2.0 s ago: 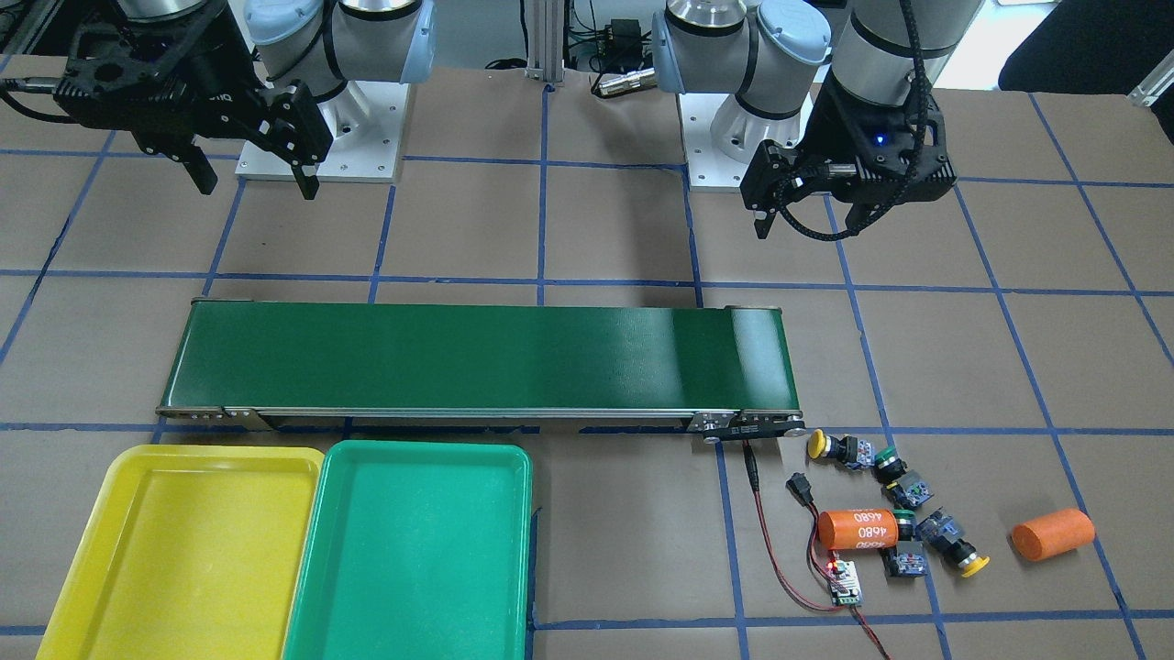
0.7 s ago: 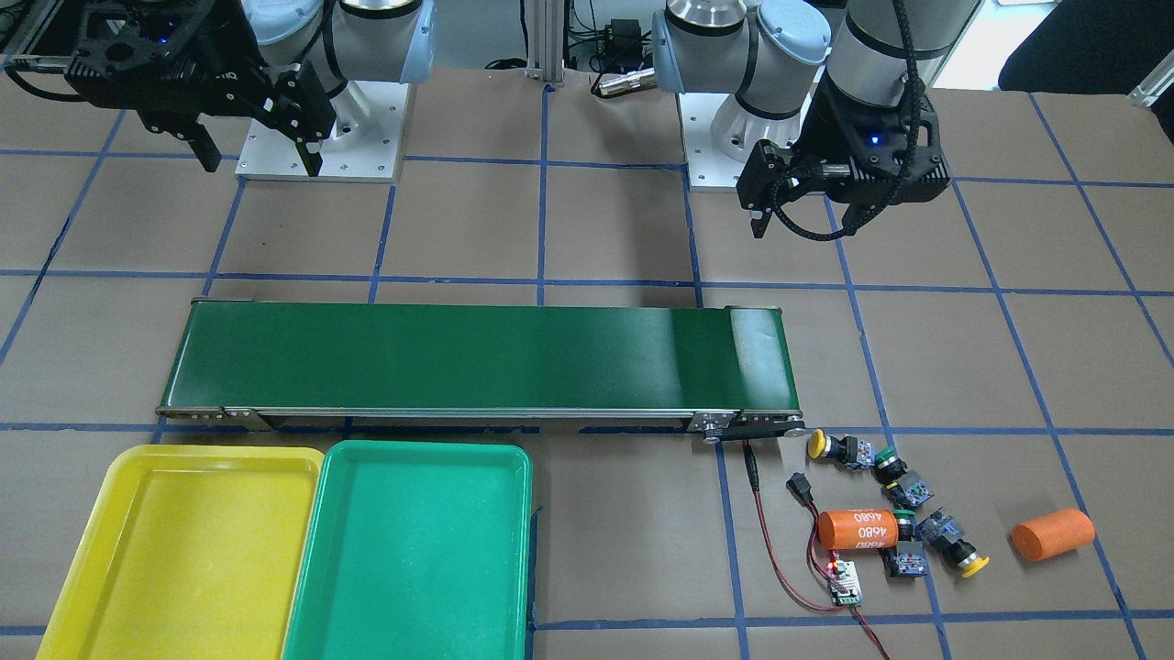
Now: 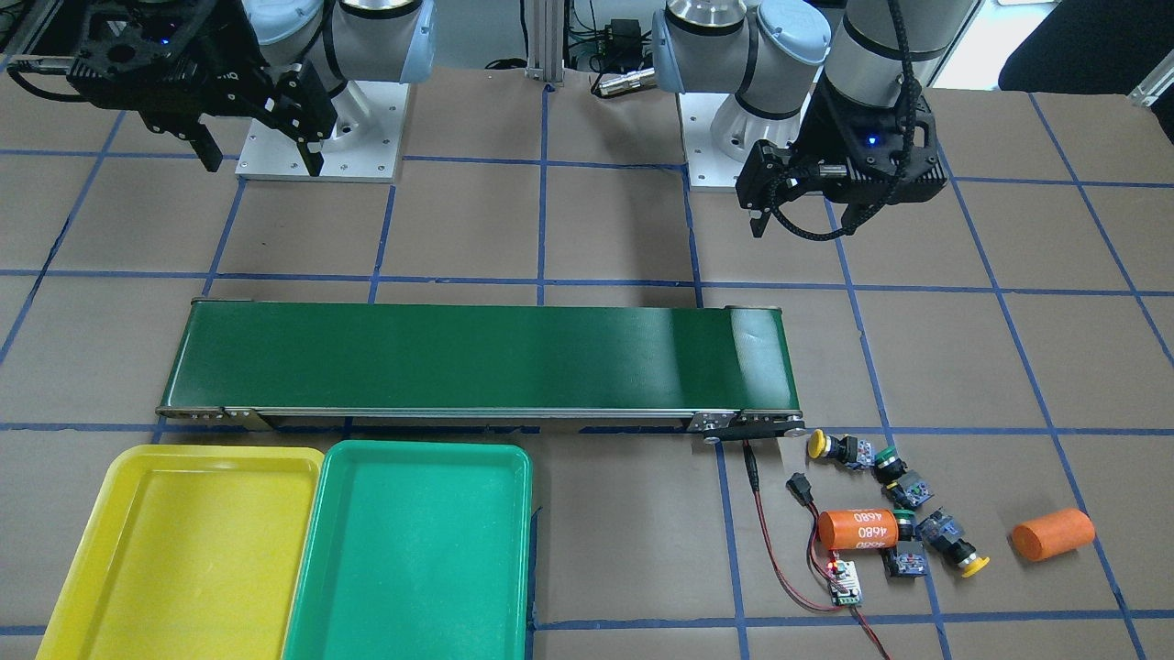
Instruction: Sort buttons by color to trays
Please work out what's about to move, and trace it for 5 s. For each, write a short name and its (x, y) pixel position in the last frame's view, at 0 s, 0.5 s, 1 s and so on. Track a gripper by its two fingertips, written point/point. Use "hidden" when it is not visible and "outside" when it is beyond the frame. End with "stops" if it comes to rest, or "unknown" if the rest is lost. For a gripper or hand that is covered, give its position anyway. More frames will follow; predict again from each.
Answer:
robot's left gripper: (841, 232)/(758, 233) (840, 230)/(758, 231) (838, 225)/(756, 226) (836, 223)/(755, 225) (836, 224)/(755, 225) (838, 227)/(758, 229) (841, 226)/(760, 228) (882, 243)/(804, 252) (975, 302)/(901, 317) (1021, 365)/(949, 382) (1072, 417)/(1005, 439)

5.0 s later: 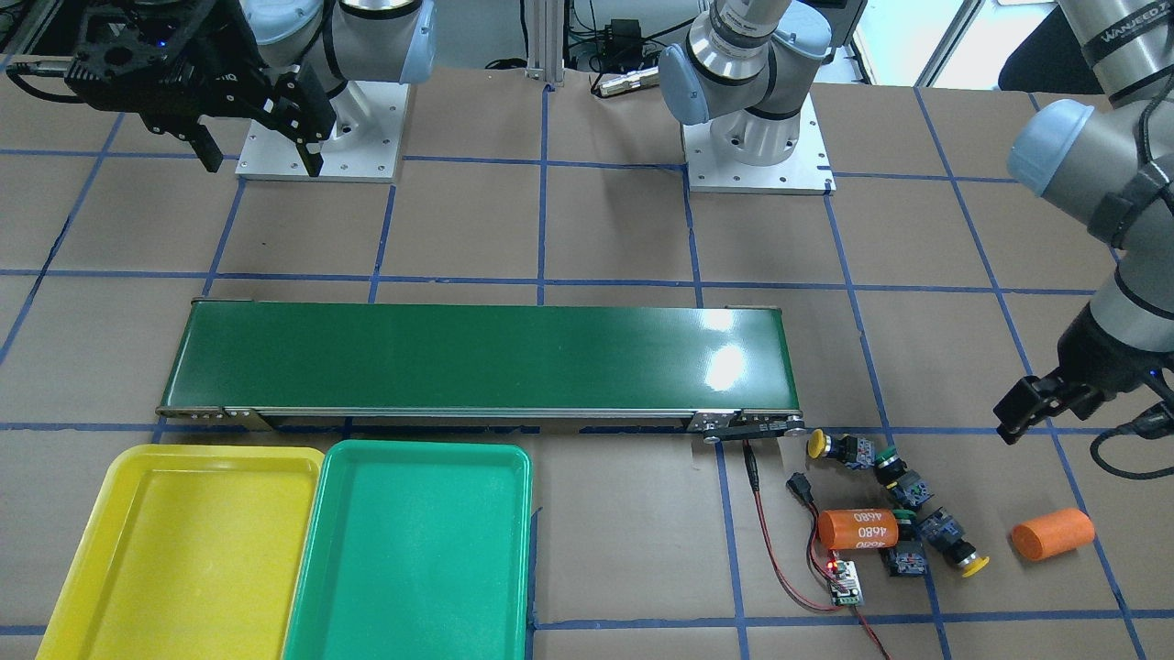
plain orange cylinder: (1053, 533) (1053, 533) (1053, 533) (1053, 533) (1053, 533) (1054, 533) (1055, 533) (1056, 533) (1057, 522) (1058, 503) (1056, 483)
robot's left gripper: (1071, 416)/(1004, 438) (1111, 471)/(1046, 495) (1129, 519)/(1066, 544) (1110, 534)/(1050, 558) (1107, 530)/(1048, 554) (1100, 529)/(1043, 553) (1104, 523)/(1046, 548) (1098, 523)/(1041, 547) (1091, 525)/(1032, 547) (1082, 526)/(1026, 543) (1086, 483)/(1020, 492)

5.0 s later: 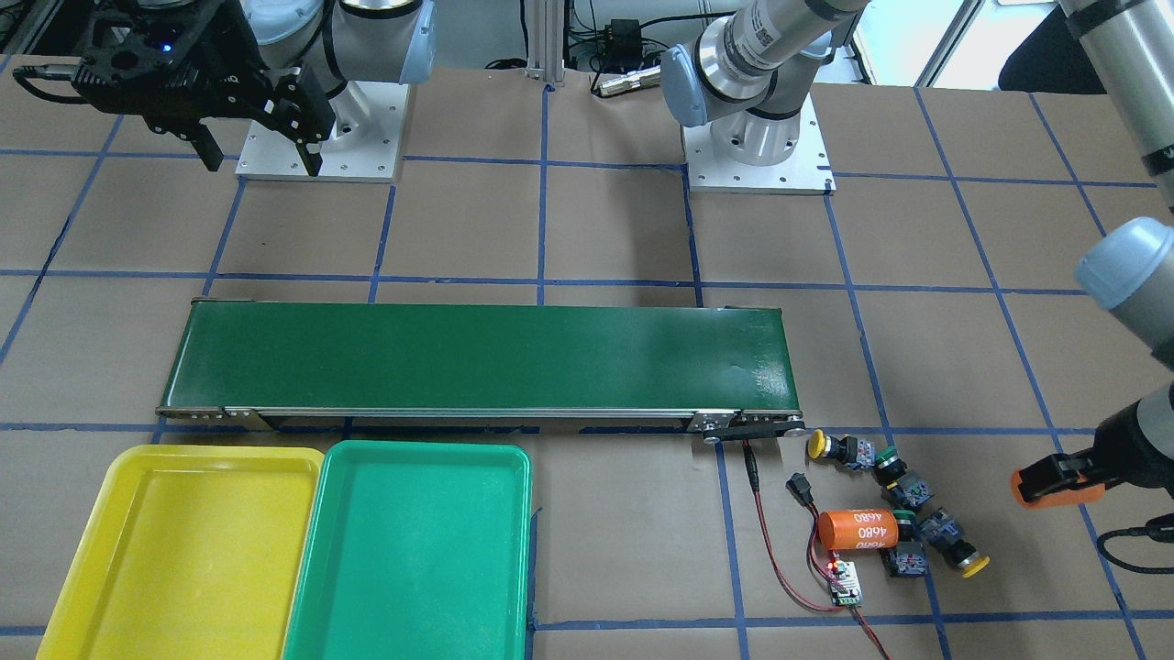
plain orange cylinder: (1058, 484) (964, 444) (869, 404) (774, 365) (755, 360) (748, 361) (739, 361) (726, 360) (713, 358) (701, 358) (688, 358)
robot's left gripper: (1087, 485)/(1021, 494) (955, 408)/(886, 409) (824, 368)/(760, 371) (789, 361)/(724, 361) (793, 359)/(729, 356) (788, 360)/(720, 357) (798, 335)/(726, 332) (856, 292)/(773, 291) (936, 328)/(853, 336) (967, 392)/(885, 401) (962, 440)/(882, 449)

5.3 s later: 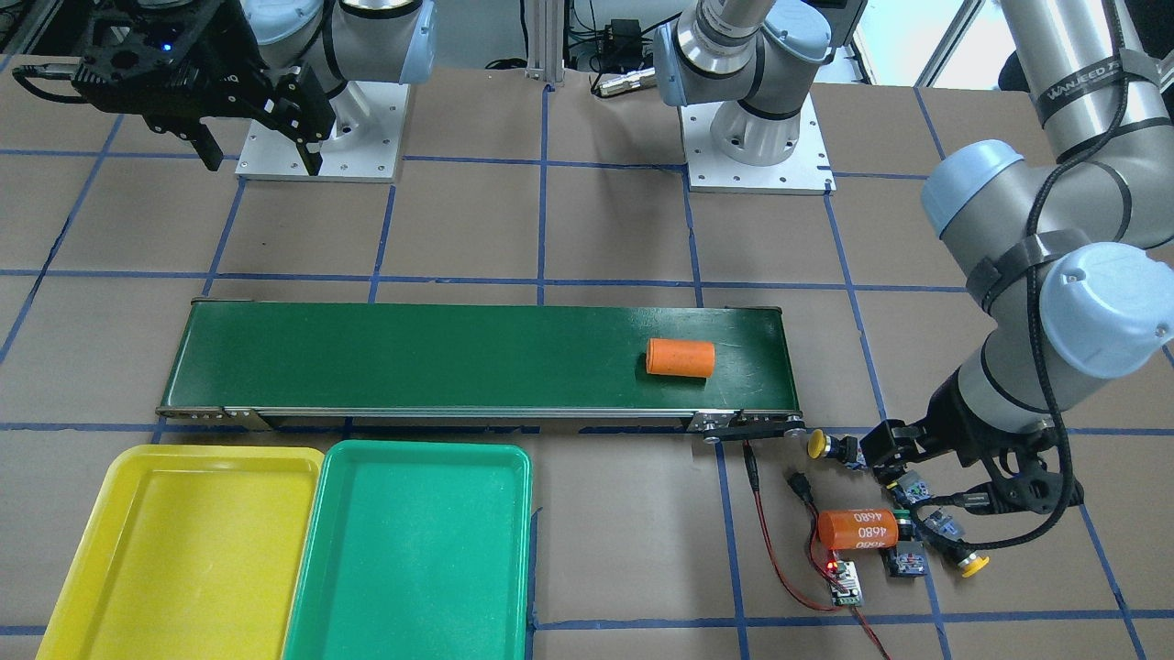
plain orange cylinder: (681, 358) (667, 358) (653, 358) (641, 358) (629, 358) (615, 358) (601, 358) (588, 358) (574, 358) (561, 357) (548, 356)
orange cylinder marked 4680: (857, 530) (857, 530) (857, 530) (857, 530) (857, 530) (857, 530) (837, 487) (815, 437) (793, 387) (776, 371) (762, 367)
robot's left gripper: (956, 459)/(877, 467) (934, 479)/(859, 486) (919, 502)/(849, 510) (899, 512)/(832, 519) (894, 514)/(827, 520) (890, 514)/(824, 521) (882, 516)/(821, 522) (886, 471)/(822, 475) (837, 381)/(773, 380) (793, 346)/(732, 342) (789, 352)/(726, 348)

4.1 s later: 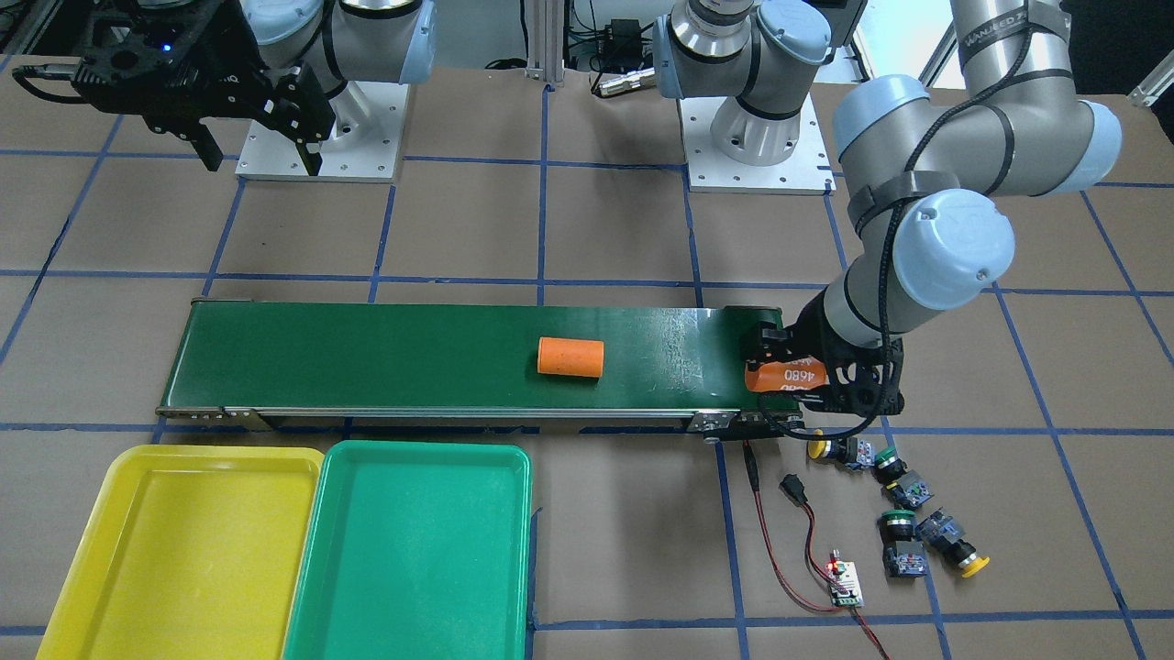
plain orange cylinder: (570, 358) (558, 357) (545, 356) (532, 356) (519, 356) (507, 356) (495, 356) (482, 356) (469, 356) (456, 356) (442, 356)
orange cylinder marked 4680: (787, 374) (772, 370) (758, 366) (743, 362) (730, 361) (718, 361) (706, 361) (694, 361) (682, 361) (669, 361) (656, 361)
robot's left gripper: (818, 367)/(755, 364) (789, 347)/(730, 343) (791, 351)/(726, 346) (831, 334)/(759, 331) (994, 364)/(913, 368) (1088, 452)/(1008, 457) (1061, 508)/(988, 514) (1037, 527)/(970, 536) (1008, 531)/(948, 545) (995, 531)/(937, 546) (980, 533)/(933, 545)

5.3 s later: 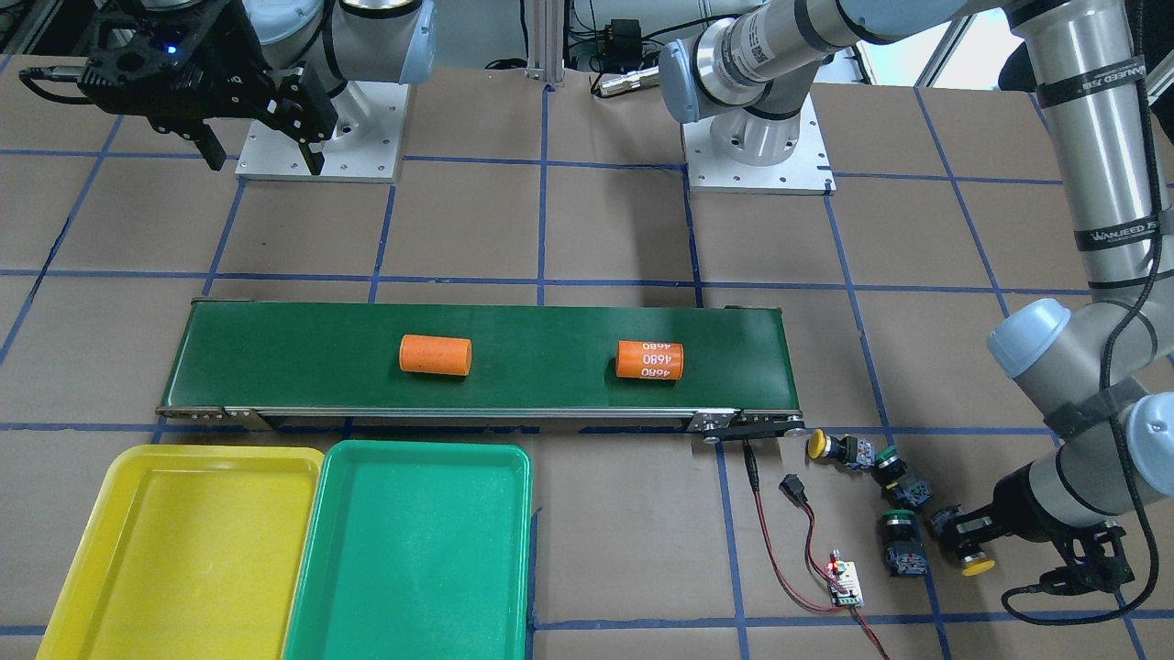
plain orange cylinder: (435, 356) (421, 356) (407, 355) (394, 355) (381, 354) (367, 354) (352, 354) (338, 354) (324, 354) (309, 354) (295, 354)
orange cylinder marked 4680: (649, 361) (635, 361) (622, 361) (610, 361) (598, 361) (583, 360) (569, 360) (556, 359) (542, 359) (528, 359) (514, 359)
yellow push button: (961, 541) (951, 496) (907, 448) (840, 399) (772, 350) (760, 353) (748, 355) (735, 356) (722, 356) (709, 356) (695, 356)
robot's left gripper: (966, 538)/(946, 542) (972, 517)/(950, 521) (880, 412)/(857, 414) (801, 347)/(778, 347) (781, 350)/(759, 349) (781, 349)/(749, 348) (825, 334)/(757, 332) (924, 351)/(844, 352) (970, 472)/(889, 469) (958, 534)/(885, 528) (937, 545)/(871, 539)

